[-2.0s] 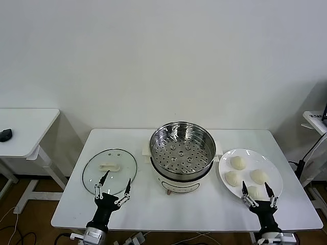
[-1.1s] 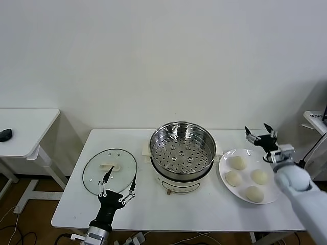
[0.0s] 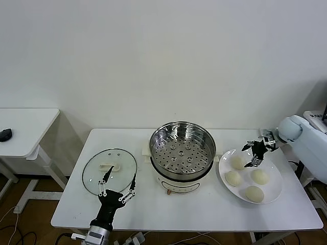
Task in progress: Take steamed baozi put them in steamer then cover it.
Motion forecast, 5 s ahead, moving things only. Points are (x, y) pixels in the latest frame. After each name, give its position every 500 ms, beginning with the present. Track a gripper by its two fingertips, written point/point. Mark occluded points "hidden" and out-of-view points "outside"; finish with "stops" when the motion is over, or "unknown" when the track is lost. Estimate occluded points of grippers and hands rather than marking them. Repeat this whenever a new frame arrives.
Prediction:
white baozi: (238, 163) (238, 163) (238, 162) (237, 161) (234, 139) (206, 127) (187, 133) (182, 138) stops
robot's left gripper: (112, 167)/(135, 175) (111, 168)/(134, 176) (111, 169)/(134, 177) (109, 167)/(132, 174) (110, 165)/(133, 172) (109, 164)/(133, 172) (106, 164)/(131, 171) (105, 164)/(129, 171) (106, 163)/(130, 171) (109, 163)/(133, 171) (109, 163)/(133, 171)
robot's right gripper: (245, 152)/(247, 168) (241, 154)/(244, 169) (240, 155)/(243, 169) (240, 153)/(243, 165) (231, 130)/(238, 142) (198, 121)/(211, 128) (183, 132)/(196, 135) (175, 137)/(192, 140) (182, 131)/(199, 138) (222, 126)/(234, 142) (236, 154)/(245, 171)

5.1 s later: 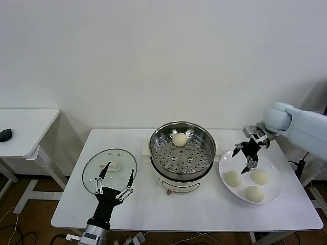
white baozi: (233, 178) (233, 178) (233, 178) (233, 178) (235, 156) (209, 148) (177, 143) (172, 148) (166, 153) (164, 155) (164, 155)
robot's right gripper: (237, 158)/(245, 175) (236, 167)/(242, 184) (234, 170)/(240, 187) (236, 171)/(240, 184) (238, 149)/(244, 162) (211, 128)/(218, 141) (179, 137)/(185, 149) (168, 145)/(174, 158) (165, 144)/(172, 160) (194, 130)/(202, 147) (242, 147)/(253, 164)

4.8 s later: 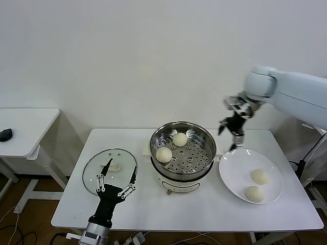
white baozi: (254, 193) (254, 193) (254, 193) (255, 193) (256, 192) (246, 179) (222, 149) (201, 148) (189, 161) (186, 166) (186, 166)
robot's right gripper: (226, 136)/(236, 153) (253, 163)/(265, 181) (254, 178)/(264, 196) (253, 184)/(262, 201) (255, 188)/(261, 202) (254, 172)/(261, 185) (225, 133)/(238, 144) (192, 146)/(208, 149) (183, 163)/(198, 161) (180, 167)/(199, 165) (190, 141)/(210, 148)

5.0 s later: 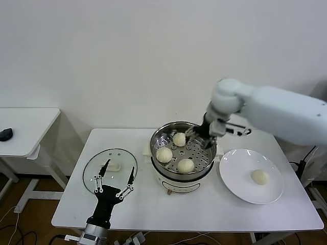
white baozi: (260, 177) (260, 177) (260, 177) (260, 177) (260, 177) (258, 169) (239, 144) (212, 140) (201, 147) (199, 150) (200, 151)
robot's right gripper: (190, 141)/(210, 148) (244, 131)/(257, 148) (265, 154)/(274, 171) (265, 166)/(271, 183) (261, 169)/(266, 184) (261, 165)/(265, 178) (242, 135)/(248, 148) (211, 133)/(218, 145) (202, 141)/(208, 153) (201, 142)/(207, 155) (199, 141)/(207, 156)

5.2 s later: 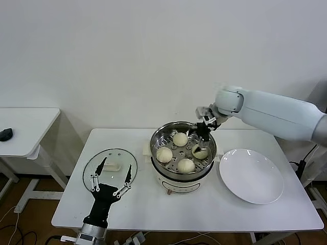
glass lid with cream handle: (110, 172) (110, 172) (110, 172) (110, 172) (110, 172) (110, 172) (110, 172) (109, 170) (107, 166) (109, 156) (131, 145)
robot's left gripper: (105, 159)/(131, 166) (107, 156)/(132, 164) (103, 149)/(127, 158) (107, 154)/(120, 166) (110, 159)/(115, 170) (108, 157)/(110, 168) (110, 152)/(113, 163) (111, 154)/(113, 161) (111, 157)/(112, 158) (101, 142)/(103, 143) (128, 125)/(130, 127)
robot's right gripper: (192, 136)/(197, 153) (182, 87)/(174, 106) (233, 87)/(212, 93) (272, 136)/(250, 134) (280, 166)/(258, 161) (282, 173)/(260, 168) (283, 175)/(261, 170) (285, 175)/(263, 170) (284, 174)/(261, 170) (281, 170)/(259, 166) (276, 167)/(254, 164)

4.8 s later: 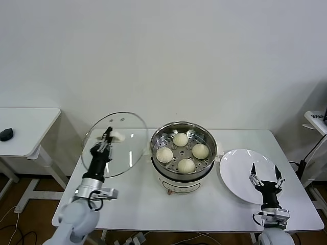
glass lid with cream handle: (114, 144) (156, 145) (175, 144) (182, 144) (183, 145) stops
robot's left gripper: (110, 128)/(112, 129) (156, 126)/(157, 128) (179, 124)/(179, 126) (186, 125)/(186, 127) (188, 128)/(188, 130) (188, 129)/(188, 131) (188, 130)/(188, 132) (187, 131)/(187, 133) (187, 128)/(187, 137) (181, 128)/(183, 144) (149, 120)/(162, 135)
robot's right gripper: (278, 168)/(256, 165) (276, 168)/(254, 165) (272, 168)/(251, 165) (272, 168)/(251, 164) (272, 167)/(251, 163) (273, 166)/(251, 163) (273, 165)/(251, 162) (273, 165)/(252, 161) (272, 164)/(251, 161) (273, 161)/(251, 158) (268, 162)/(247, 160)

